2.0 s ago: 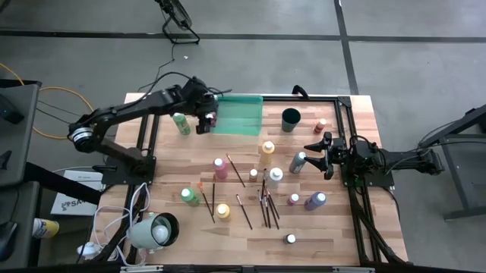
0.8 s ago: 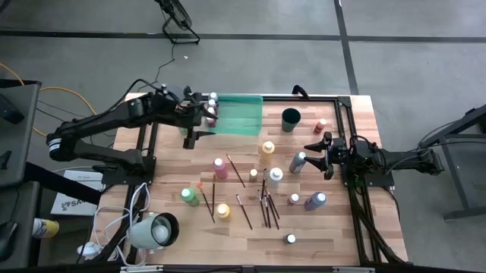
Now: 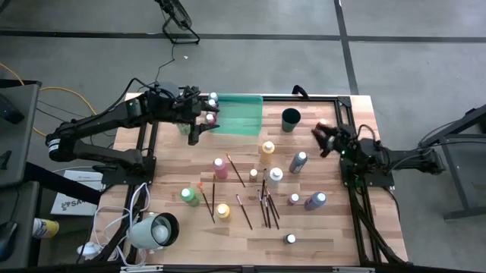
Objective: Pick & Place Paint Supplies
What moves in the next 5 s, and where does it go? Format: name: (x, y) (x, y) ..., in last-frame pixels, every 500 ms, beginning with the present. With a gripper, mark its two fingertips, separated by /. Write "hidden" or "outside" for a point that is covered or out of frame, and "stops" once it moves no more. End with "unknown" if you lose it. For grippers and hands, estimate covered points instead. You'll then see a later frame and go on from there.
small red paint bottle: (320, 126) (320, 126) (320, 126) (320, 126) (320, 126) (320, 126) hidden hidden hidden (315, 122) (288, 127)
robot's left gripper: (219, 111)/(220, 125) (219, 110)/(220, 125) (220, 110)/(219, 125) (220, 110)/(219, 125) (220, 110)/(219, 125) (220, 110)/(219, 125) (220, 110)/(219, 125) (220, 110)/(219, 125) (220, 110)/(219, 125) (221, 110)/(221, 124) (238, 110)/(236, 125)
robot's right gripper: (313, 128)/(318, 123) (324, 117)/(333, 115) (323, 137)/(333, 137) (315, 136)/(325, 133) (311, 138)/(326, 135) (311, 133)/(327, 129) (312, 131)/(326, 127) (316, 135)/(320, 133) (314, 139)/(317, 138) (313, 130)/(315, 128) (289, 141)/(290, 138)

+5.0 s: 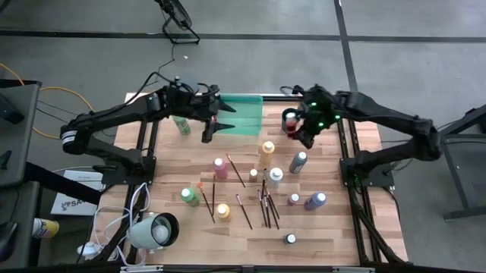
small red paint bottle: (291, 124) (244, 164) stops
large pink paint bottle: (220, 168) (220, 168) (220, 168) (220, 168) (220, 168) (220, 168) (220, 168) (220, 168) (220, 168) (221, 165) (225, 147)
small brown paint bottle: (253, 175) (248, 190) (250, 194) (253, 199) stops
robot's left gripper: (237, 111)/(235, 125) (247, 122)/(243, 135) (245, 123)/(241, 136) (237, 124)/(234, 137) (245, 136)/(242, 148) (247, 146)/(242, 157) (251, 139)/(246, 150) (231, 141)/(225, 152) (223, 154)/(215, 164) (223, 156)/(216, 166) (220, 160)/(217, 165)
robot's right gripper: (291, 140)/(292, 137) (267, 148)/(268, 147) (264, 144)/(264, 143) (274, 131)/(275, 128) (289, 124)/(290, 122) (291, 126)/(292, 124) (291, 126)/(292, 123) (291, 126)/(292, 124) (291, 126)/(292, 124) stops

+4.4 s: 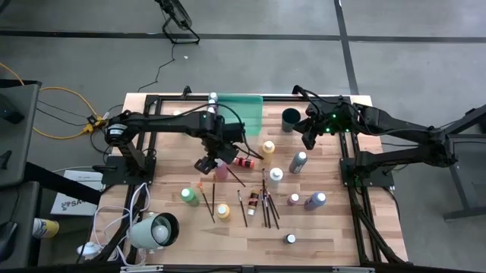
large pink paint bottle: (220, 168) (224, 151) (228, 133) (232, 116) (236, 106) (244, 107) (242, 107) (241, 108) stops
robot's left gripper: (224, 156)/(217, 166) (221, 160)/(217, 165) (222, 153)/(218, 158) (227, 107)/(226, 113) (233, 100)/(232, 105) (243, 98)/(242, 103) (237, 100)/(236, 106) (236, 103)/(236, 108) (237, 100)/(237, 108) (235, 96)/(235, 105) (226, 99)/(224, 108)

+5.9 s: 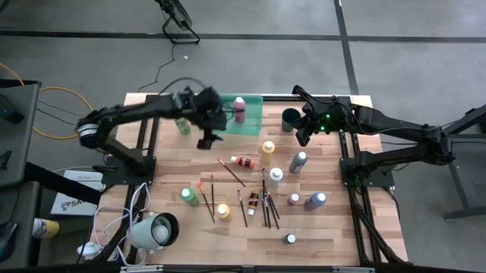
small red paint bottle: (242, 162) (242, 162) (242, 162) (242, 162) (242, 162) (242, 163) (237, 157) (226, 126) hidden hidden hidden
robot's left gripper: (226, 130)/(223, 140) (228, 146)/(226, 155) (230, 155)/(227, 164) (235, 154)/(232, 163) (236, 157)/(233, 165) (236, 159)/(234, 164) (231, 154)/(229, 159) (221, 117)/(219, 122) (219, 107)/(214, 110) (217, 111)/(212, 113) (220, 113)/(214, 115)

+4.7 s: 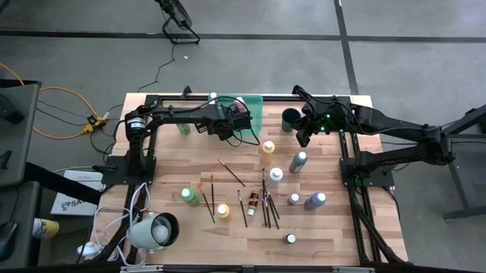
robot's left gripper: (218, 111)/(213, 113) (219, 115)/(214, 116) (218, 118)/(213, 120) (221, 117)/(211, 120) (225, 112)/(215, 117) (225, 102)/(217, 111) (212, 100)/(210, 113) (208, 103)/(206, 117) stops
robot's right gripper: (289, 126)/(291, 123) (289, 126)/(291, 123) (289, 126)/(291, 124) (289, 126)/(291, 123) (289, 126)/(290, 124) (290, 140)/(291, 138) (297, 175)/(297, 168) (297, 201)/(297, 191) (293, 204)/(297, 196) stops

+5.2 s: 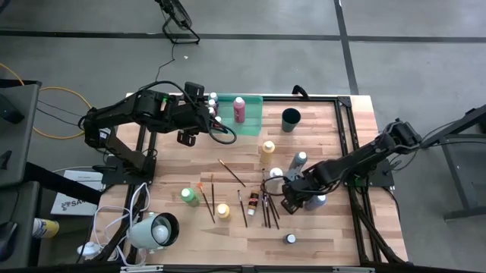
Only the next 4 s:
small purple paint bottle: hidden hidden (286, 159) (280, 153) (272, 146) (267, 141) (268, 139) (271, 134) (273, 129)
robot's left gripper: (206, 104)/(204, 117) (212, 108)/(209, 122) (239, 132)/(236, 146) (263, 139)/(262, 154) (264, 138)/(264, 152) (261, 143)/(261, 149) (262, 143)/(261, 149) (275, 128)/(275, 135) (277, 126)/(277, 133)
robot's right gripper: (292, 202)/(296, 199) (297, 192)/(300, 187) (291, 165)/(293, 160) (277, 150)/(280, 145) (263, 147)/(265, 142) (263, 146)/(265, 141) (278, 142)/(282, 131) (280, 144)/(283, 133) (267, 140)/(271, 129)

